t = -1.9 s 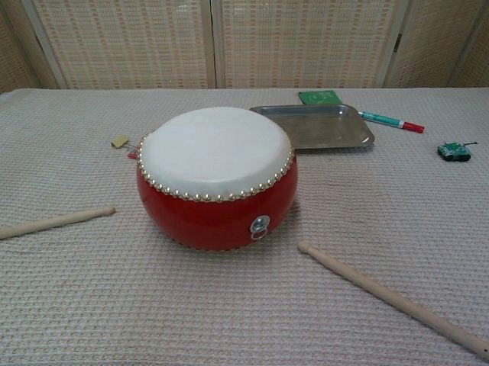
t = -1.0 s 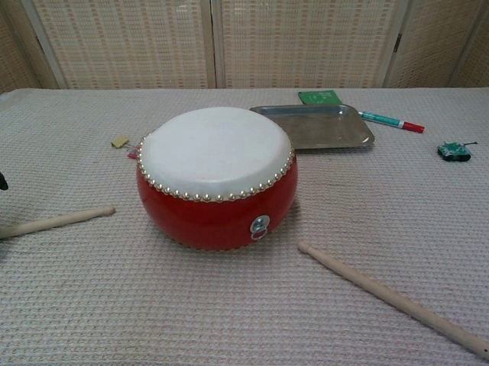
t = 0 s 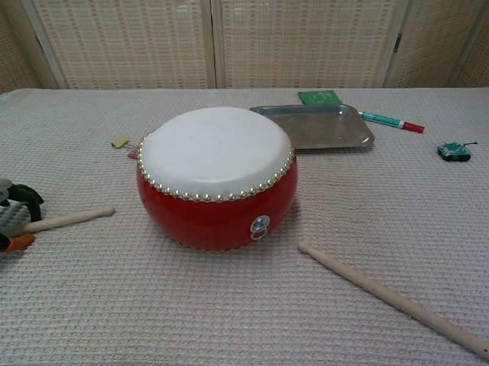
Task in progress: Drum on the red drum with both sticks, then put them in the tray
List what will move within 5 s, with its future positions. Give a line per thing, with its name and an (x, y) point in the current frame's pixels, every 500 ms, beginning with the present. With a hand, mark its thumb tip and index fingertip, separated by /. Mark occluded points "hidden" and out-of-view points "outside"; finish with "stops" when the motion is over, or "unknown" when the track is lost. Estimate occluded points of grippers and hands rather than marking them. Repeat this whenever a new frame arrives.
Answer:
wooden drumstick: (50, 223) (44, 212) (15, 172) (9, 196) (6, 208) (6, 213) (5, 221) (4, 223) (3, 214) (4, 203) hidden
left robot hand: (34, 237)/(37, 221) (32, 226)/(30, 212) (13, 188)/(10, 168) (4, 176)/(9, 151) (0, 168)/(7, 143) (7, 172)/(12, 156) (19, 184)/(18, 175) (36, 194)/(25, 186) (53, 199)/(35, 194) (44, 194)/(31, 195) (11, 178)/(0, 175)

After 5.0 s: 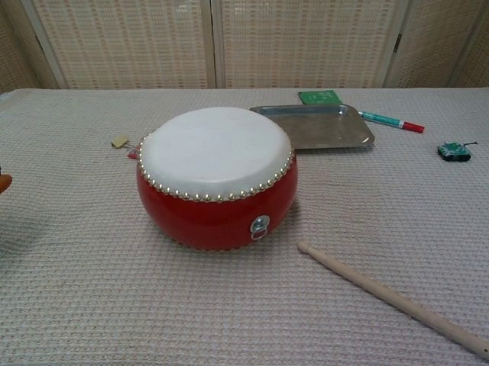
wooden drumstick: hidden (3, 122) (5, 132) (5, 140) (6, 145) (5, 144) (5, 143) (4, 138) stops
wooden drumstick: (397, 300) (397, 300) (397, 300) (395, 294) (384, 266) (384, 264) (373, 259) (388, 203) (406, 150) (410, 159) (397, 156)
right robot hand: outside outside (420, 303)/(378, 223) (408, 315)/(368, 246) (400, 276)/(374, 239) (363, 269)/(344, 239) (352, 268)/(346, 252) (369, 203)/(367, 190) (405, 129)/(404, 124) (416, 124)/(411, 119) (370, 137)/(366, 133)

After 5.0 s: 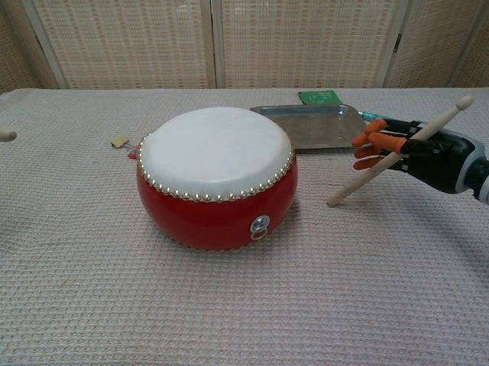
wooden drumstick: (3, 134) (2, 134) (2, 136) (0, 139) (0, 142) (1, 145) (4, 141) (10, 115) (69, 114) (103, 102) (130, 122)
wooden drumstick: (397, 156) (388, 150) (378, 147) (364, 141) (348, 137) (349, 147) (358, 152) (355, 92) (322, 68) (301, 94) (284, 63)
left robot hand: outside outside outside outside outside outside outside (21, 118)/(13, 109) (74, 123)/(68, 115) (103, 111)/(96, 104) (124, 129)/(118, 121)
right robot hand: (370, 137)/(366, 133) (330, 159)/(340, 155) (319, 169)/(339, 165) (306, 179)/(345, 173) (308, 174)/(351, 174) (321, 166)/(358, 172) (340, 164)/(375, 163) (347, 105)/(376, 99) (323, 81)/(344, 75) (306, 104)/(323, 99) (291, 73)/(309, 68)

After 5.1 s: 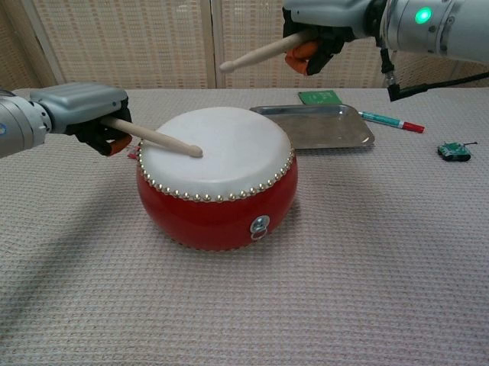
wooden drumstick: (138, 131) (124, 86) (128, 109) (132, 123) (117, 85) (122, 98) (106, 81) (77, 70) (61, 76) (53, 76) (51, 74)
wooden drumstick: (280, 47) (277, 101) (277, 71) (271, 54) (275, 99) (274, 83) (282, 80) (308, 70) (324, 89) (300, 110) (302, 134)
left robot hand: (130, 138)/(125, 130) (115, 95)/(107, 87) (118, 115)/(113, 107) (121, 129)/(116, 121) (110, 94)/(103, 86) (114, 105)/(107, 97) (100, 90)/(92, 81) (75, 83)/(65, 72) (62, 89)/(52, 78) (56, 89)/(45, 79) (54, 87)/(44, 76)
right robot hand: (287, 58)/(306, 52) (286, 107)/(303, 101) (285, 78)/(303, 72) (279, 63)/(297, 57) (286, 106)/(303, 101) (282, 90)/(300, 85) (291, 87)/(308, 82) (317, 80)/(332, 75) (334, 104)/(342, 93) (314, 136)/(314, 113) (315, 137)/(300, 106)

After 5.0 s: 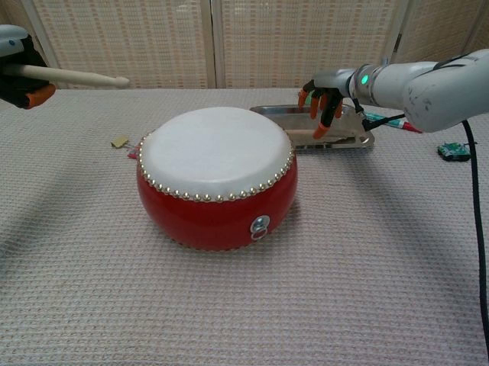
wooden drumstick: (51, 74) (76, 66) (134, 85) (163, 90) (187, 85) (201, 82) (209, 88) (213, 91) (215, 82) (215, 82) (223, 85)
left robot hand: (54, 87)/(44, 76) (77, 79)/(66, 69) (127, 93)/(120, 85) (148, 98)/(142, 89) (169, 93)/(164, 84) (180, 90)/(176, 81) (186, 92)/(182, 84) (189, 94)/(186, 86) (191, 90)/(188, 80) (192, 91)/(192, 84) (193, 111)/(210, 40)
right robot hand: (315, 137)/(300, 106) (308, 105)/(291, 71) (306, 79)/(278, 47) (284, 113)/(256, 77) (236, 129)/(218, 94) (208, 126)/(203, 103) (201, 111)/(203, 100) (201, 104)/(205, 93) (202, 99)/(207, 88) stops

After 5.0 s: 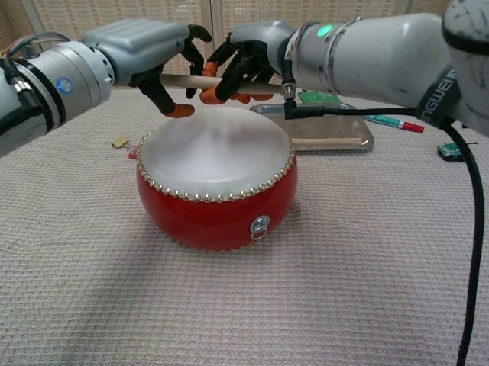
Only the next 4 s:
wooden drumstick: (223, 85) (241, 69) (299, 58) (337, 83) (332, 115) (325, 124) (327, 121) (328, 119) (327, 130)
left robot hand: (193, 111)/(210, 40) (169, 103)/(194, 34) (138, 97)/(163, 27) (108, 96)/(130, 26) (94, 97)/(114, 28) (86, 96)/(104, 28) (79, 93)/(97, 24) (57, 88)/(72, 17) (12, 88)/(21, 12)
right robot hand: (202, 96)/(207, 85) (231, 82)/(237, 69) (291, 72)/(296, 58) (332, 94)/(333, 82) (332, 124)/(330, 112) (324, 129)/(319, 112) (324, 124)/(315, 91) (347, 103)/(333, 63) (402, 94)/(377, 37)

